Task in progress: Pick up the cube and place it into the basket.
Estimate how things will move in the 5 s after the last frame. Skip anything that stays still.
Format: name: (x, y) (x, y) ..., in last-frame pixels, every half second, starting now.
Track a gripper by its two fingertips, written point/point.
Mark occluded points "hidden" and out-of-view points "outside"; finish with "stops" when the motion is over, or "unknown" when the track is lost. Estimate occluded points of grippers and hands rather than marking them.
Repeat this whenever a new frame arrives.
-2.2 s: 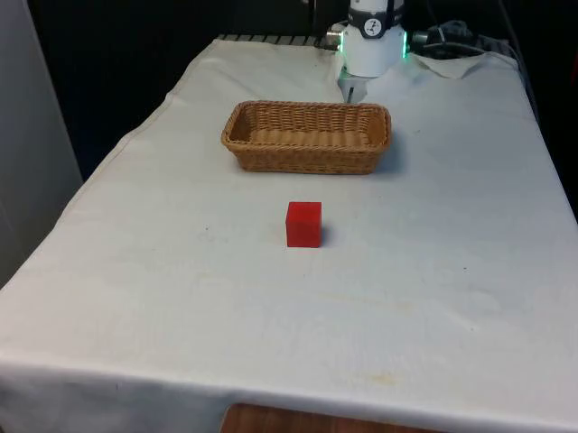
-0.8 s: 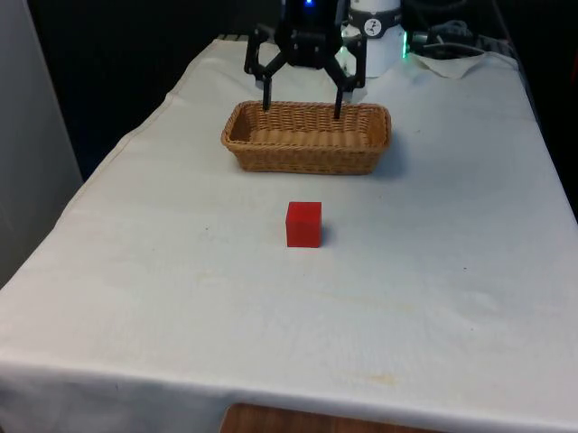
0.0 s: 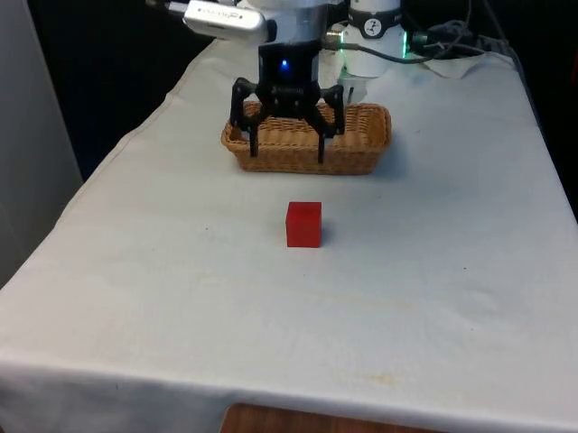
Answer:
red cube: (303, 225) (303, 225) (303, 225) (303, 225) (303, 225) (303, 225) (301, 224) (296, 223) (297, 187) (299, 153) (305, 128)
black two-finger gripper: (254, 155)/(321, 161) (262, 172)/(327, 176) (271, 191)/(335, 194) (272, 207)/(335, 210) (270, 219)/(332, 221) (266, 226)/(328, 228) (270, 231)/(324, 233) (277, 235)/(315, 235) (279, 199)/(317, 198) (282, 166)/(320, 163) (288, 140)/(325, 136)

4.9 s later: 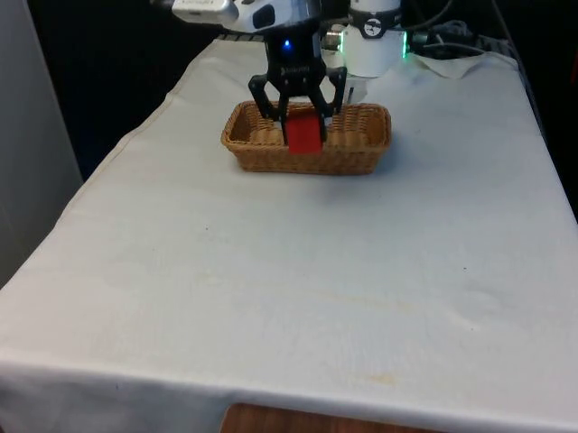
red cube: (303, 133) (310, 110) (316, 95) (315, 89) (312, 91) (311, 98) (308, 108) (304, 117) (300, 126) (299, 129) (298, 132)
black two-finger gripper: (286, 144)/(324, 141) (293, 124)/(331, 118) (300, 108)/(336, 102) (299, 101)/(334, 96) (296, 101)/(330, 97) (295, 108)/(328, 106) (292, 117)/(325, 116) (288, 127)/(320, 126) (284, 136)/(315, 136) (278, 133)/(319, 134) (272, 130)/(322, 131)

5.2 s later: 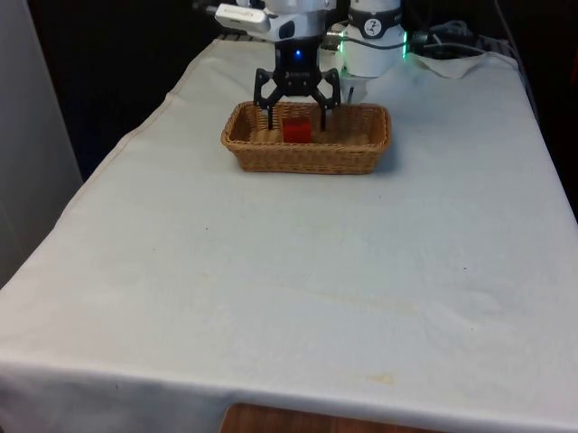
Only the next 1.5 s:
black two-finger gripper: (270, 129)/(323, 130) (262, 115)/(318, 115) (254, 104)/(312, 103) (246, 100)/(306, 99)

